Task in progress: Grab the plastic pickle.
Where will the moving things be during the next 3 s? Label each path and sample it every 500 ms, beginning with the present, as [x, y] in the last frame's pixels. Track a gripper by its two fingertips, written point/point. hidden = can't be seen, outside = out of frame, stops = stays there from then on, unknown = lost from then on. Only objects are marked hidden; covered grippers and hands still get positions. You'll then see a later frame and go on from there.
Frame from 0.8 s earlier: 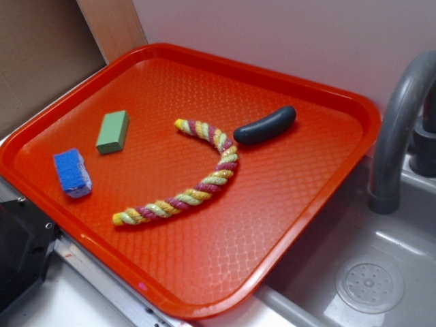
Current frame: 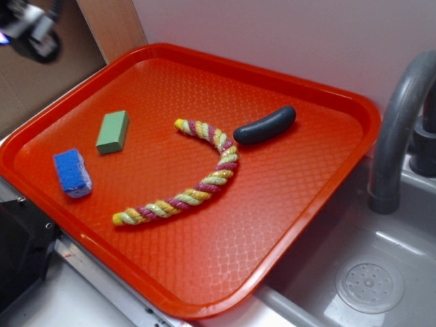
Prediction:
dark green plastic pickle: [266, 127] [266, 127] [266, 127] [283, 141] [292, 146] [253, 113] [213, 80]
robot's right gripper: [18, 35]/[52, 51] [142, 68]/[174, 90] [242, 94]/[274, 119] [282, 147]/[312, 181] [281, 154]/[315, 189] [283, 168]/[308, 195] [232, 121]/[258, 147]

